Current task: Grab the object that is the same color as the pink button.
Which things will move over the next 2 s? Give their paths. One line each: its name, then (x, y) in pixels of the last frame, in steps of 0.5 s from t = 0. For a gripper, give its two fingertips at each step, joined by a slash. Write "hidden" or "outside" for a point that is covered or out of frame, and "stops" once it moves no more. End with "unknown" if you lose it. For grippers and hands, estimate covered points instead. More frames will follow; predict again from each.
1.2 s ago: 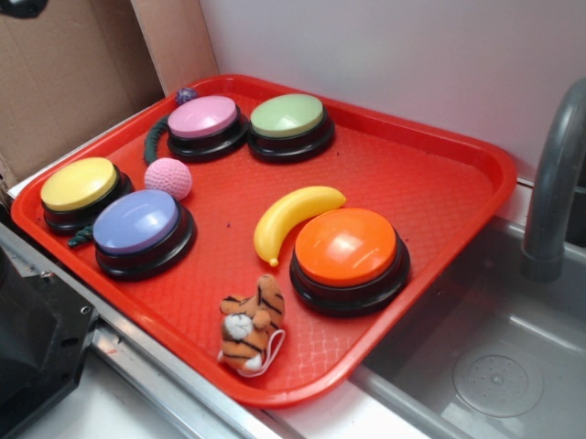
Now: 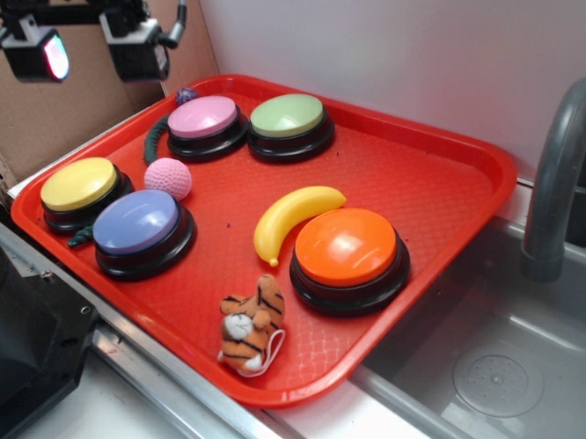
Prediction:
robot's right gripper: (62, 82)/(142, 80) (96, 139)/(171, 135) (116, 160)/(186, 155) (136, 182)/(202, 179) (143, 186)/(201, 184)

